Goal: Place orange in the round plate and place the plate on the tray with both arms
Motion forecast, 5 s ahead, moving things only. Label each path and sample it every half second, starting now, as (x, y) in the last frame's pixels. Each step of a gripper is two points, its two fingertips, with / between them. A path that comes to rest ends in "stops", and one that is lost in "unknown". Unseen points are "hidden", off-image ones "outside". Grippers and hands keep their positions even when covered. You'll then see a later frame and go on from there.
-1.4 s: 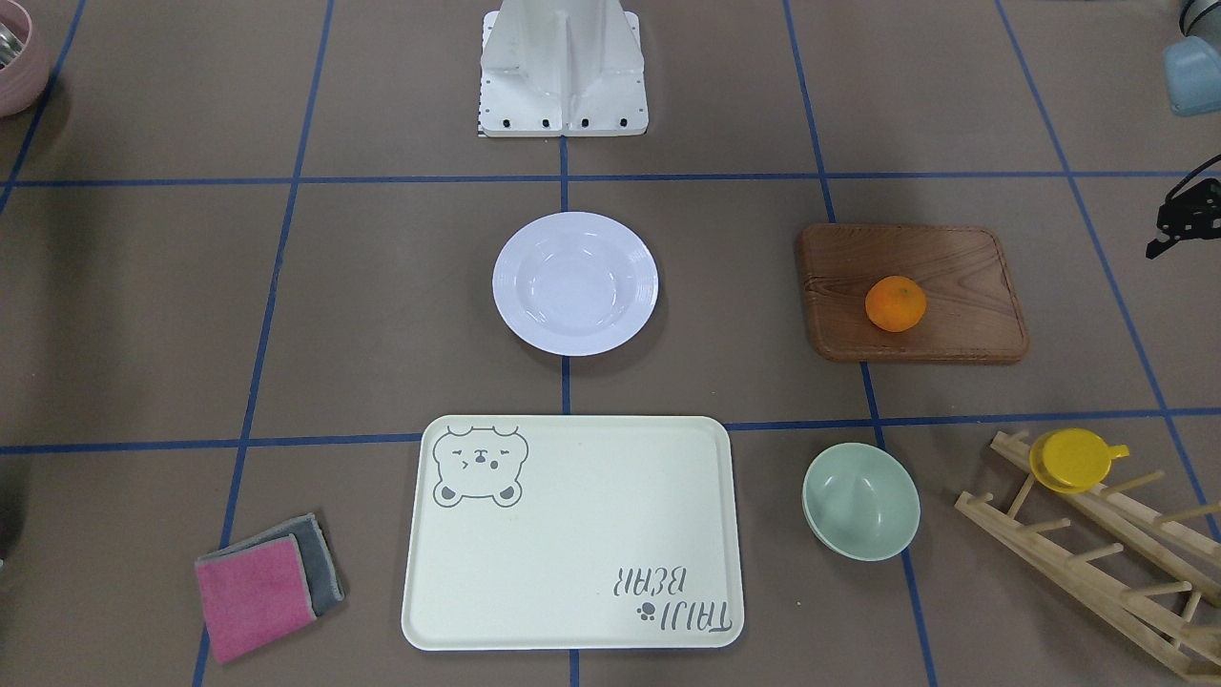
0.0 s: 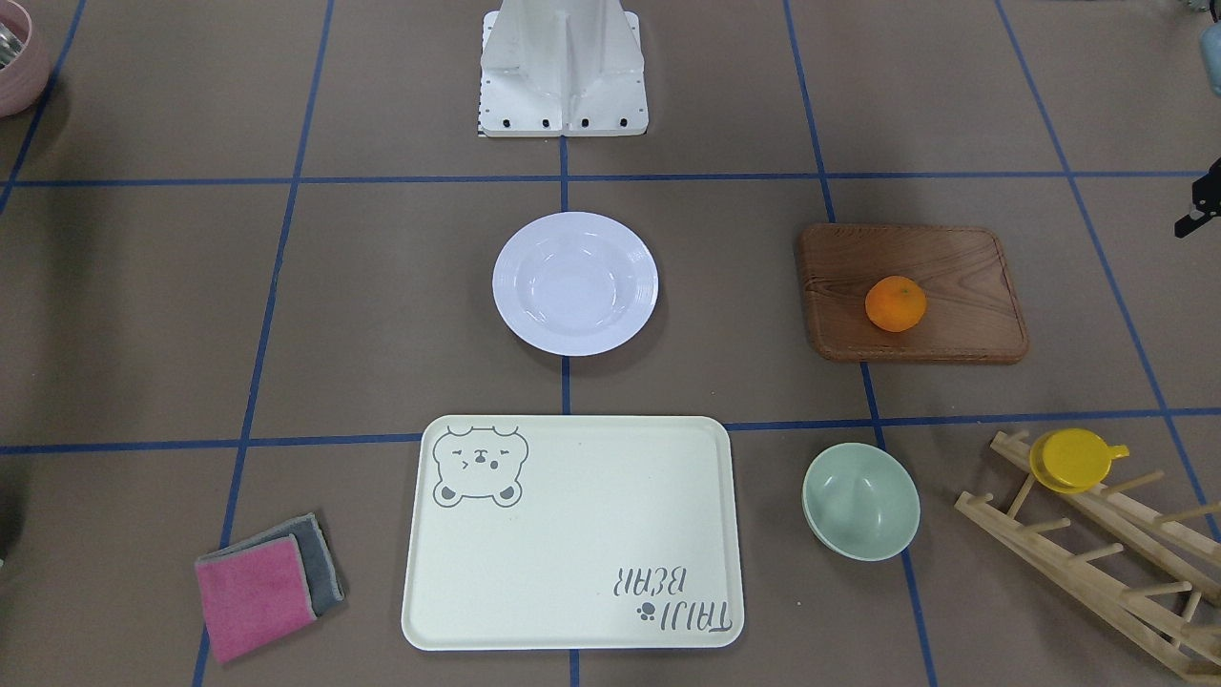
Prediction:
orange: (895, 303) (895, 303) (895, 303) (895, 303) (895, 303) (895, 303) (895, 303) (895, 303) (894, 303) (891, 303) (838, 300)
robot's left gripper: outside/(1178, 233) outside/(1175, 228) outside/(1172, 225) outside/(1159, 227) (1168, 277)/(1100, 242) (1064, 283)/(996, 250) (975, 280)/(911, 251) (952, 289)/(890, 261) (940, 303)/(879, 276) (925, 310)/(865, 285) (908, 310)/(855, 289)

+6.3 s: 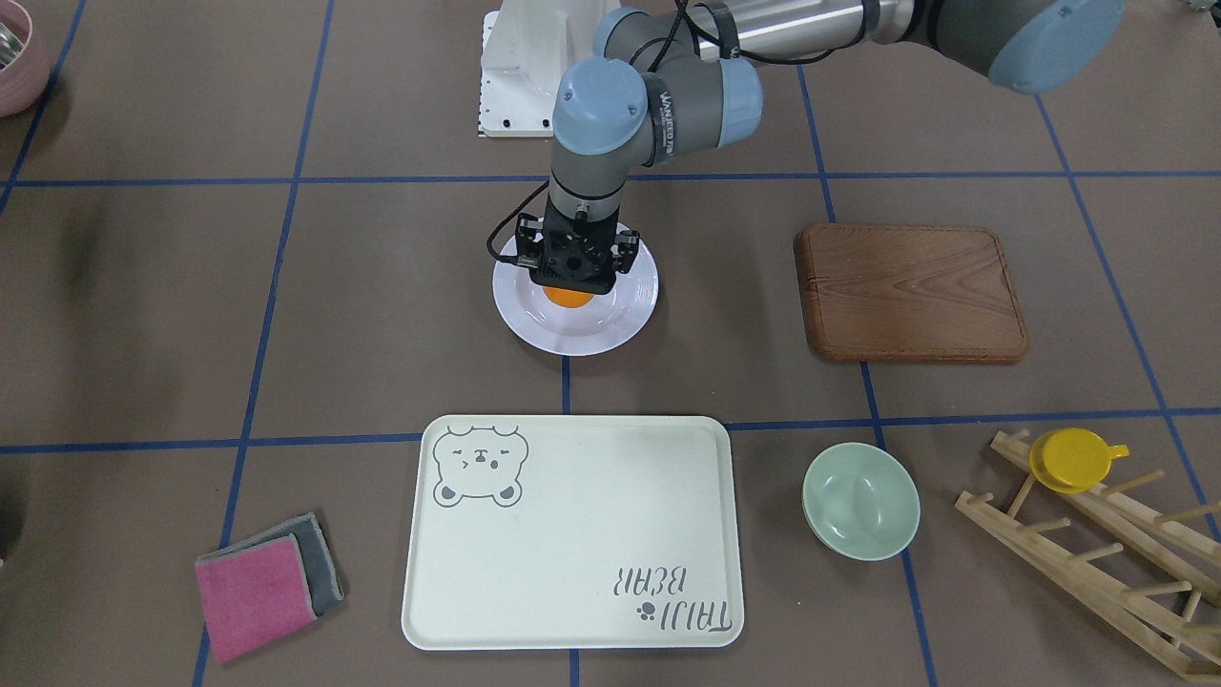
robot's left gripper: (602, 283)/(550, 275) (595, 285)/(544, 277) (601, 281)/(547, 273) (607, 273)/(542, 261) (690, 275)/(621, 259) (749, 290)/(680, 271) (770, 298)/(702, 280) (793, 309)/(724, 290) stops
robot's right gripper: outside outside outside (2, 285)/outside (103, 299)/(36, 326) (234, 332)/(185, 347) (350, 301)/(315, 311) (453, 240)/(437, 254) (490, 220)/(480, 236) (508, 241)/(497, 254) (509, 247)/(498, 258)

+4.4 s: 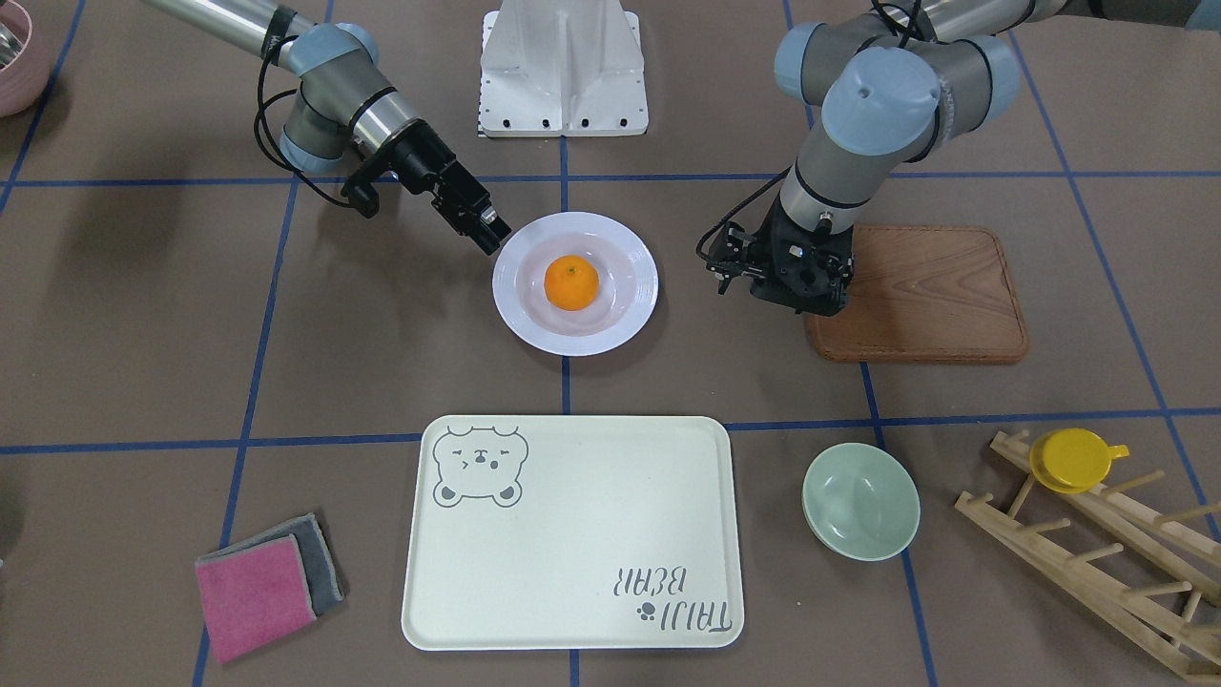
orange: (570, 282) (571, 282) (572, 282) (575, 288) (586, 307) (590, 331) (580, 366) (596, 508) (591, 527) (584, 536) (580, 540)
white round plate: (574, 282) (575, 283) (576, 284) (579, 285) (588, 289) (592, 303) (590, 336) (611, 479) (605, 501) (597, 511) (593, 517)
robot's left gripper: (794, 310)/(726, 292) (794, 309)/(725, 291) (794, 309)/(725, 291) (794, 308)/(725, 291) (794, 309)/(725, 291) (799, 309)/(729, 291) (879, 311)/(805, 288) (1068, 288)/(988, 256) (1133, 239)/(1046, 206) (1170, 240)/(1080, 208) outside/(1168, 199)
robot's right gripper: (506, 237)/(495, 250) (509, 246)/(497, 258) (512, 250)/(502, 260) (522, 258)/(511, 266) (523, 269)/(522, 270) (532, 277)/(532, 278) (516, 336)/(516, 337) (547, 443)/(547, 443) (549, 470)/(548, 470) (527, 460)/(517, 455) (474, 391)/(438, 398)

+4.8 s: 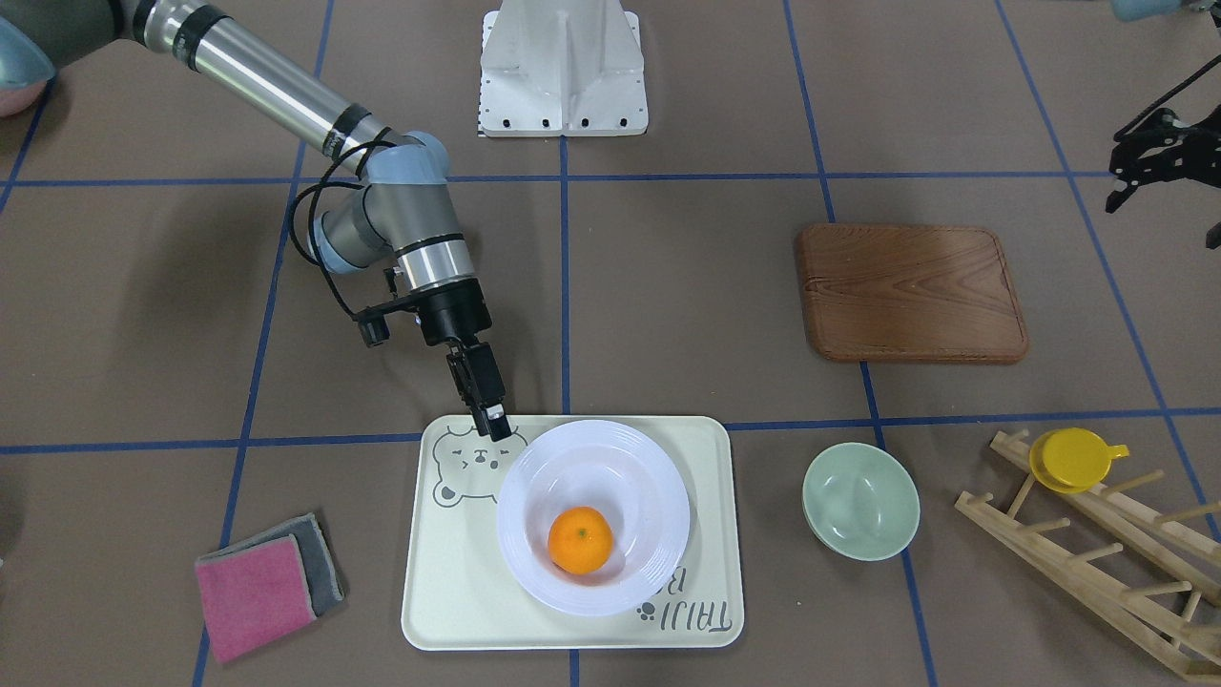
robot's left gripper: outside/(1135, 206) outside/(1192, 197) outside/(1204, 194) outside/(1210, 205) outside outside outside outside outside outside outside
robot's right gripper: (497, 423)/(479, 421) (375, 393)/(326, 406) (74, 408)/outside outside outside outside outside outside outside outside outside

